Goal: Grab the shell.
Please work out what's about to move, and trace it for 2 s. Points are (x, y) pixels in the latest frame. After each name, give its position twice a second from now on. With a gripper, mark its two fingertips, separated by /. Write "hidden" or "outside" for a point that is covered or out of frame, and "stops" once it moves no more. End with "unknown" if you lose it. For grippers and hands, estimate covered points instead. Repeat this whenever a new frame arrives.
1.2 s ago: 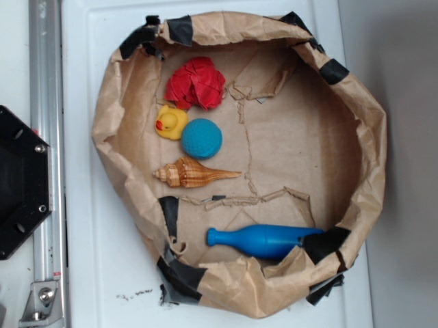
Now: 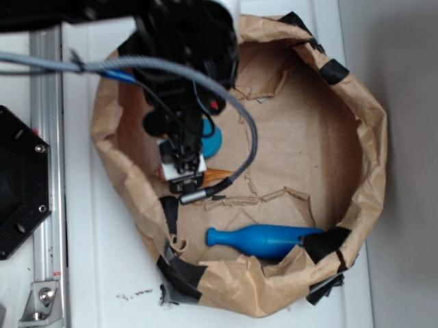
orange-brown spiral shell: (192, 174) (192, 174) (192, 174) (200, 174) (252, 148)
black robot gripper: (198, 72)/(190, 137) (189, 114)/(182, 174) (192, 145)/(185, 197) (198, 157)/(193, 191) (249, 131)/(243, 164)

